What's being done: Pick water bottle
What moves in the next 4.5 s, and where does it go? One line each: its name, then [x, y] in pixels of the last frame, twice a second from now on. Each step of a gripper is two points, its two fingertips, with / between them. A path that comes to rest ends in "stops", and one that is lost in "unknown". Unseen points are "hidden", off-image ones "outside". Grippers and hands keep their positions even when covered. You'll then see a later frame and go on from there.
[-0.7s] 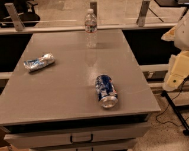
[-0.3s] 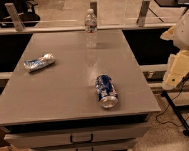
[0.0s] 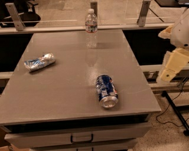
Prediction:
clear plastic water bottle: [91, 29] [91, 29] [91, 29] [91, 29] [91, 29] [91, 29] [91, 29] [91, 29] [90, 29] [89, 23]
robot gripper: [161, 82]/[159, 35] [139, 64]/[145, 22] [128, 57]/[139, 18] [120, 55]/[134, 19] [104, 48]/[122, 20] [91, 41]/[111, 19] [83, 37]/[101, 20] [80, 33]/[93, 21] [83, 29]/[88, 24] [82, 24]/[87, 19]

